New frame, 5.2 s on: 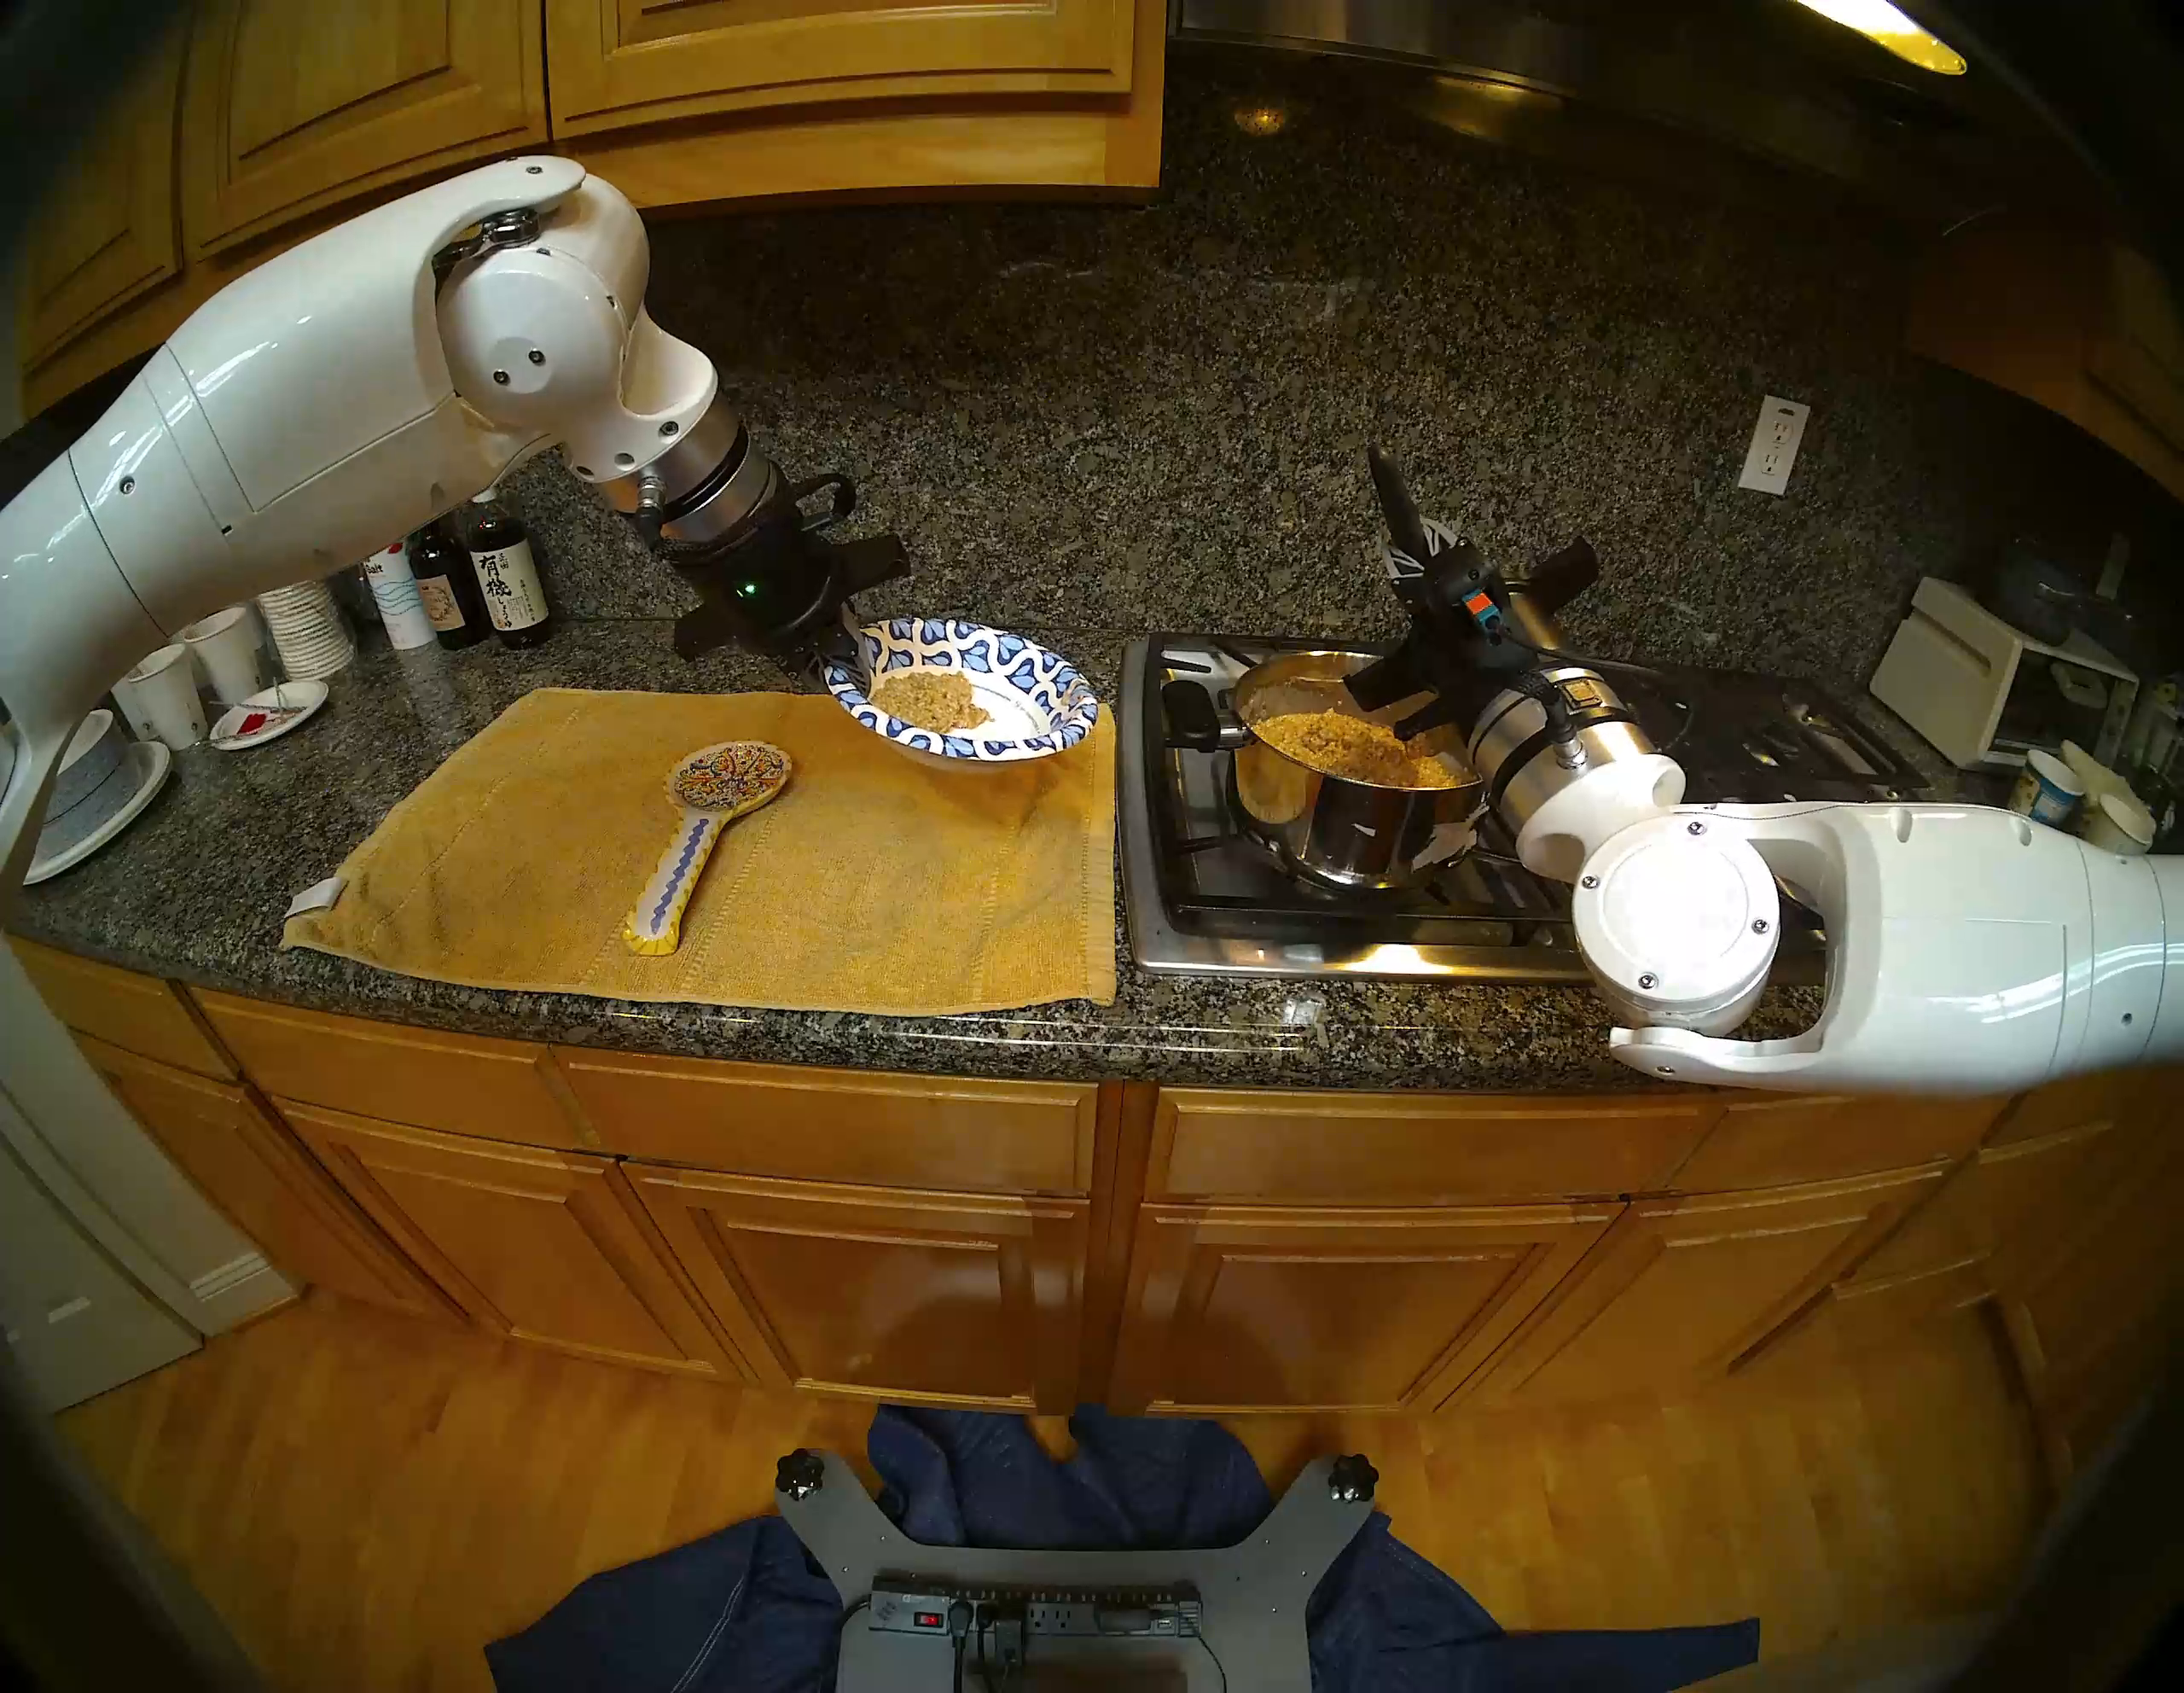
metal serving spoon with black handle: (1433, 655) (1432, 658) (1431, 660) (1430, 662) (1443, 676) (1435, 672) (1411, 670) (1381, 672) (1366, 677) stops
robot's right gripper: (1428, 561)/(1425, 563) (1397, 577)/(1394, 579) (1377, 597)/(1373, 599) (1468, 598)/(1465, 598) (1499, 620)/(1496, 620) (1482, 604)/(1479, 604) (1465, 602)/(1463, 602) (1424, 604)/(1421, 603) (1402, 626)/(1399, 625) stops

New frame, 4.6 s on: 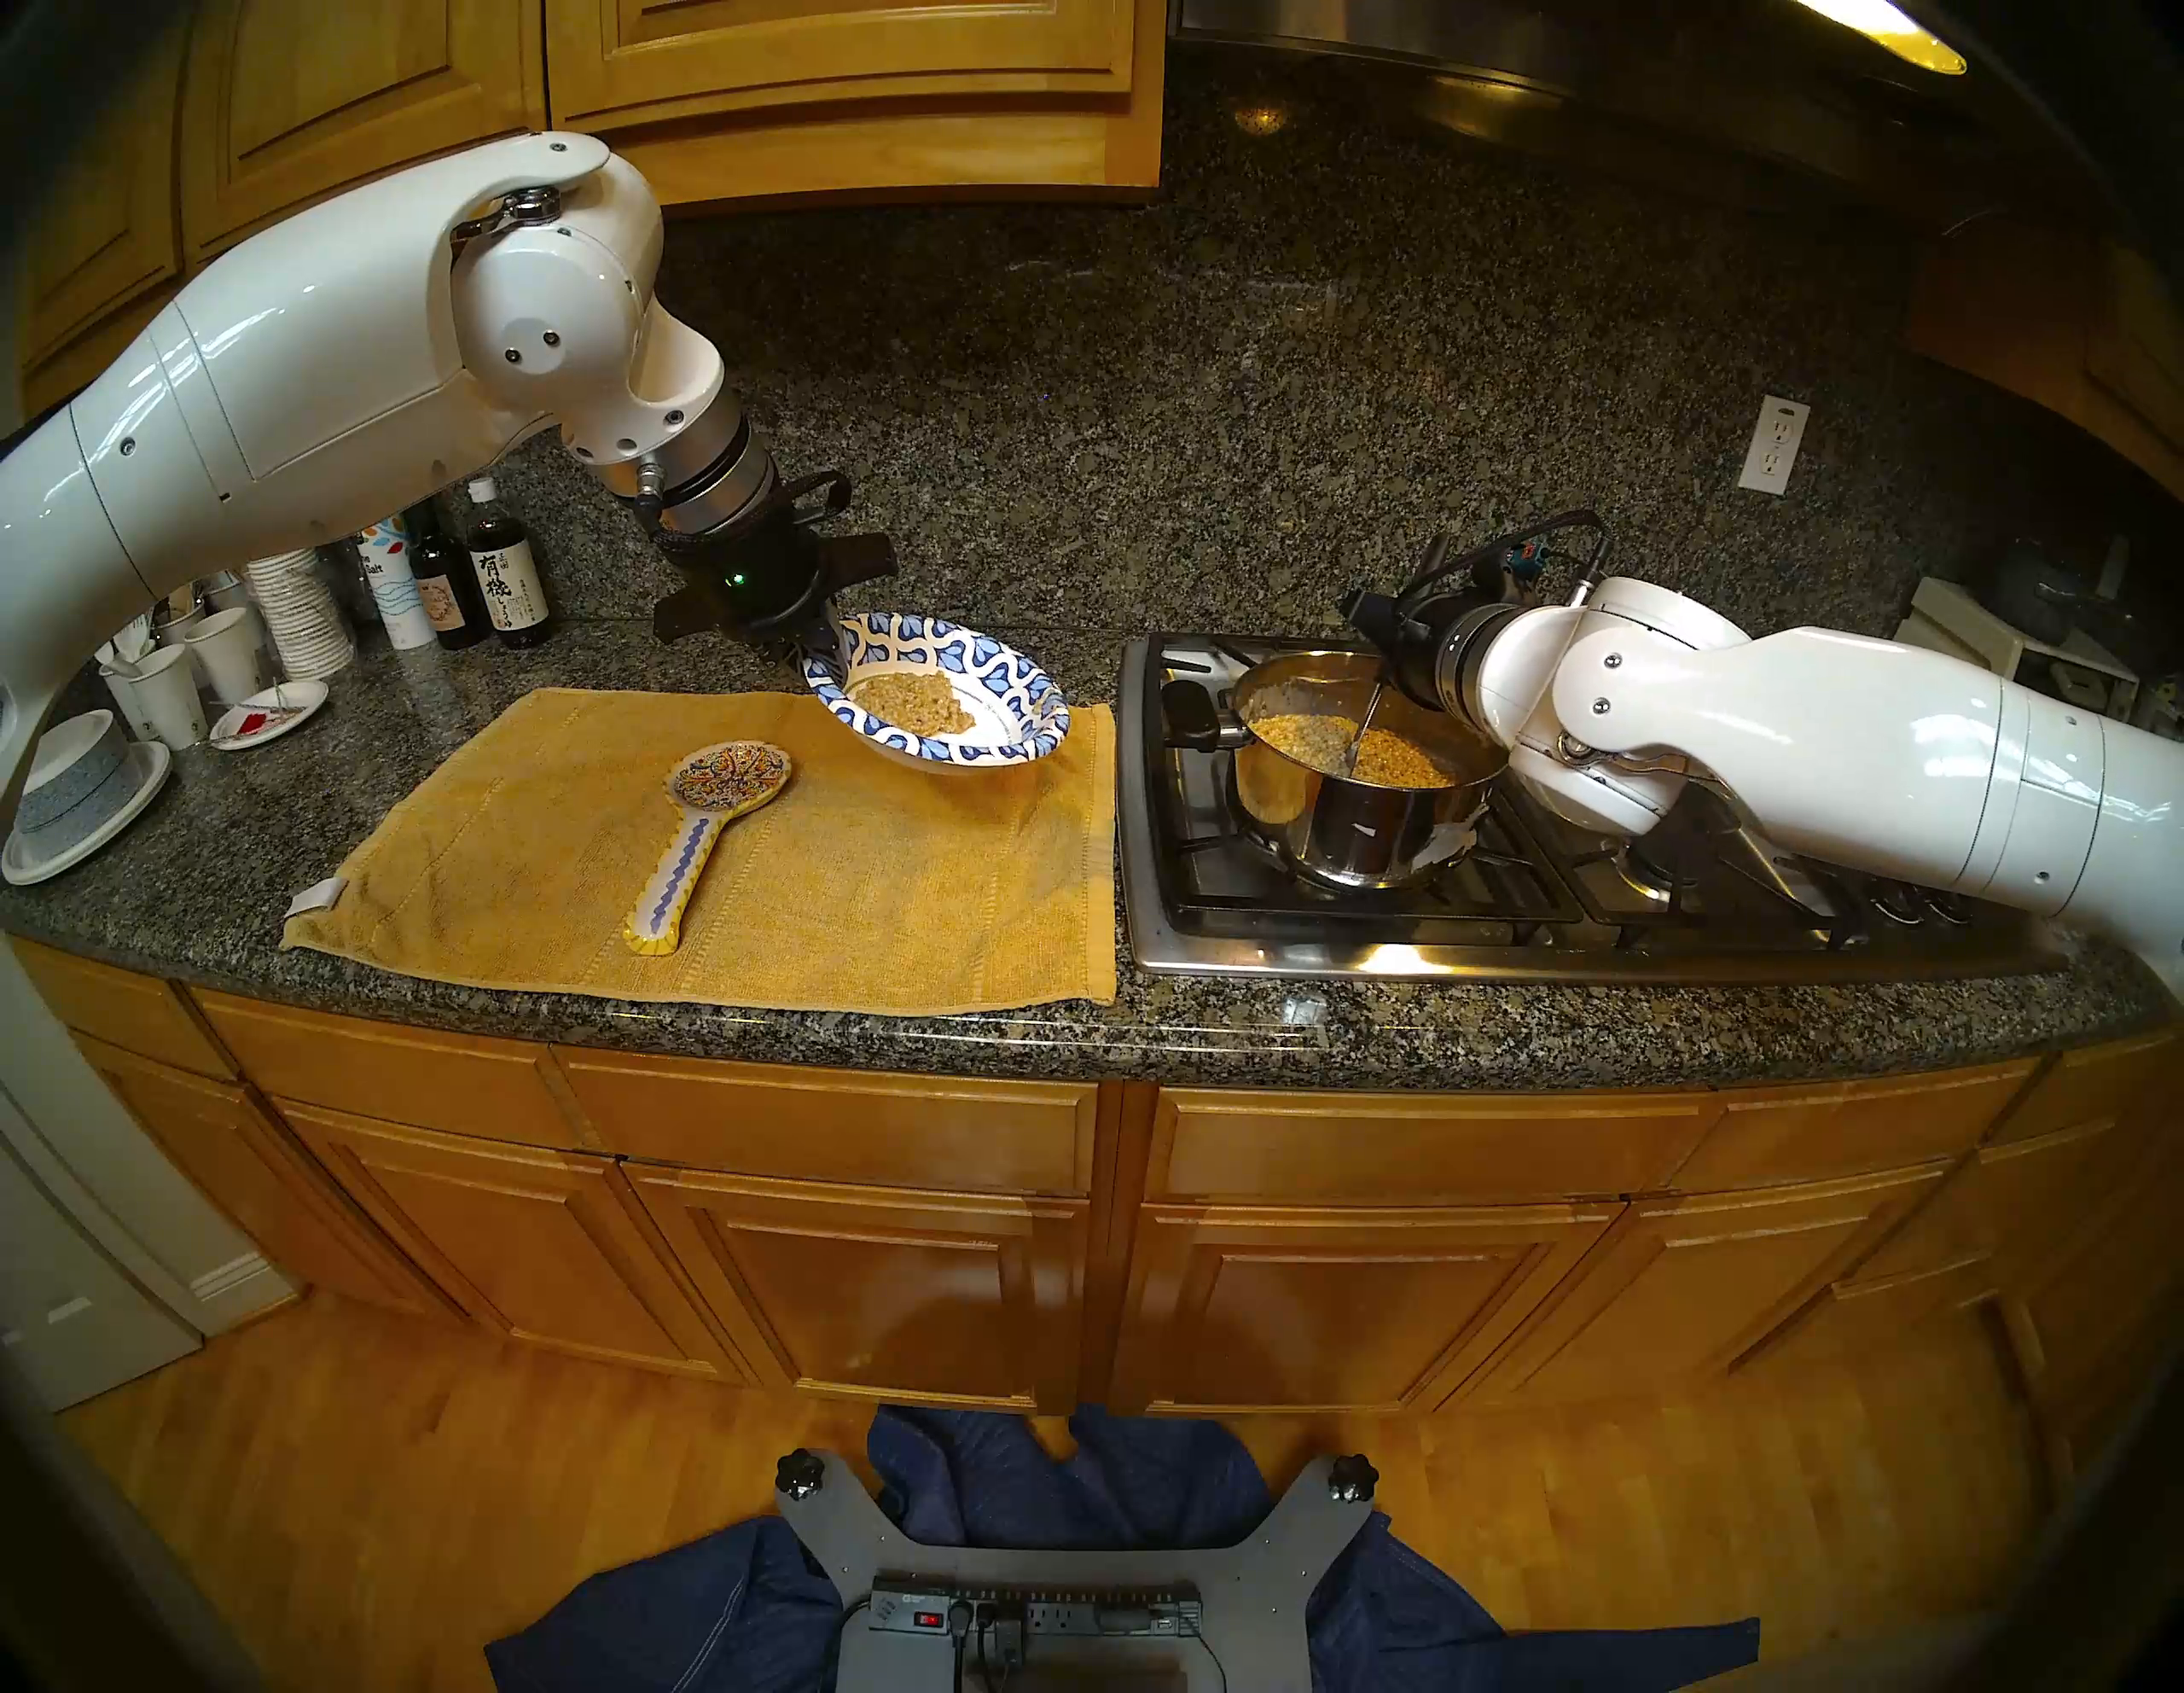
metal serving spoon with black handle: (1362, 686) (1362, 683) (1358, 683) (1356, 681) (1349, 674) (1355, 666) (1361, 657) (1368, 649) (1381, 642) (1402, 630) (1409, 618)
robot's right gripper: (1408, 637)/(1406, 636) (1412, 617)/(1410, 615) (1411, 609)/(1408, 608) (1405, 608)/(1403, 606) (1408, 573)/(1406, 571) (1445, 544)/(1443, 542) (1465, 545)/(1463, 543) (1473, 554)/(1472, 552) (1496, 552)/(1494, 550) (1522, 544)/(1520, 542) (1530, 533)/(1528, 531)

